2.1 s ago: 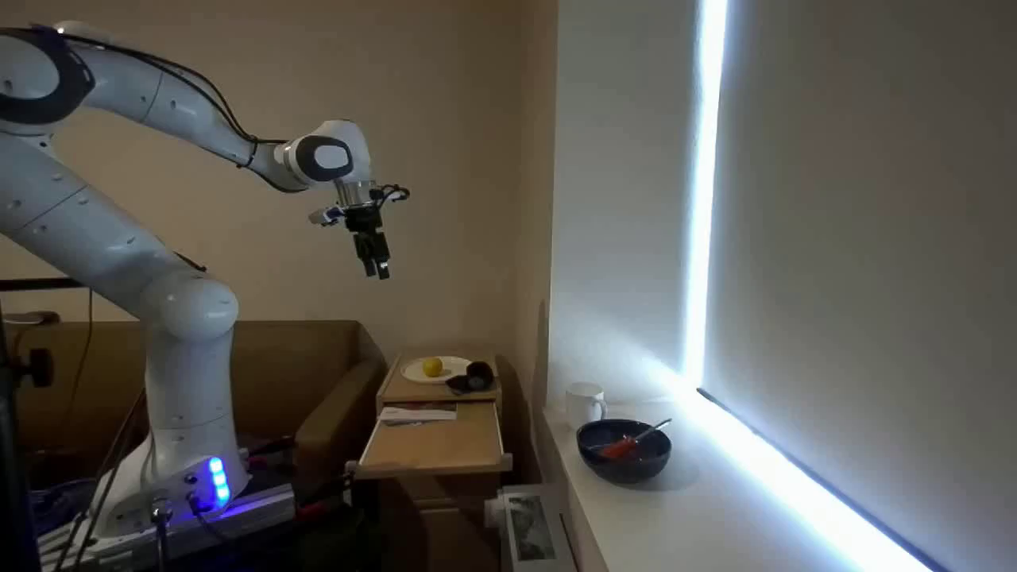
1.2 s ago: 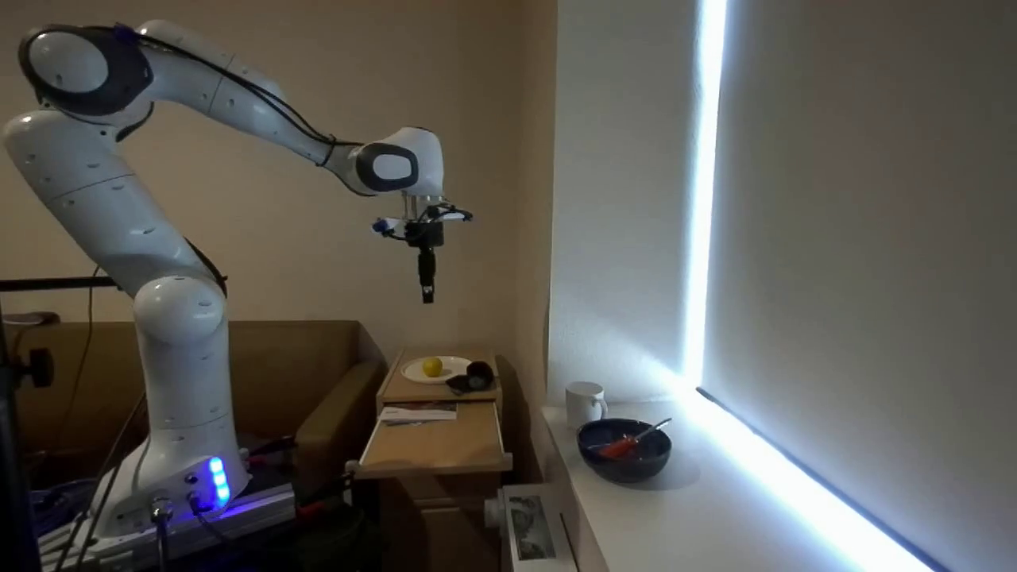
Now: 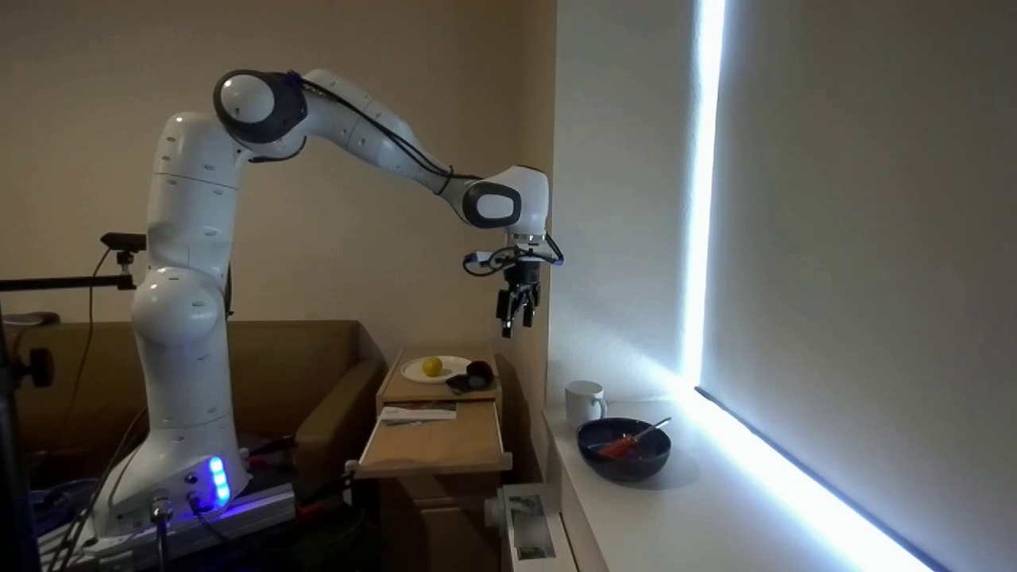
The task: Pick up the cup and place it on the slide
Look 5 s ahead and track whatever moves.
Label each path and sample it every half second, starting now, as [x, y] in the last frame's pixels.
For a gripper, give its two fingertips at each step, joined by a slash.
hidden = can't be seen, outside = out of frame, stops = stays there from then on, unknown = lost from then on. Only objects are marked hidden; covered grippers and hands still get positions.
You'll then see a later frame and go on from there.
gripper: [509, 337]/[527, 327] [520, 334]/[541, 323] [549, 363]/[576, 348] [550, 368]/[577, 353] [544, 386]/[572, 373] [543, 398]/[574, 387] [544, 406]/[577, 395] [550, 401]/[574, 393] [562, 396]/[569, 393] [565, 397]/[567, 397] [562, 383]/[564, 383]

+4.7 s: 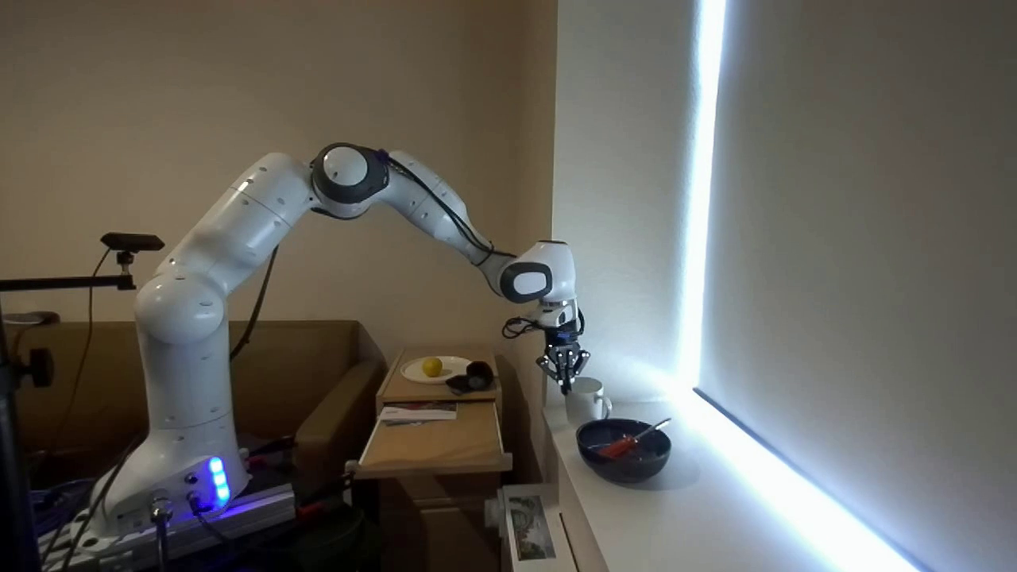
white mug: [588, 402] [565, 383] [517, 376] [509, 379] [473, 389] [463, 388] [455, 396] [443, 404] [436, 408] stops
gripper: [567, 393]/[568, 393] [551, 370]/[552, 370] [501, 363]/[503, 363] [499, 365]/[500, 365] [467, 375]/[468, 375] [452, 379]/[453, 379] [444, 390]/[444, 389] [436, 397]/[437, 396] [427, 402]/[428, 401] [427, 405]/[427, 404] [432, 409]/[433, 407]

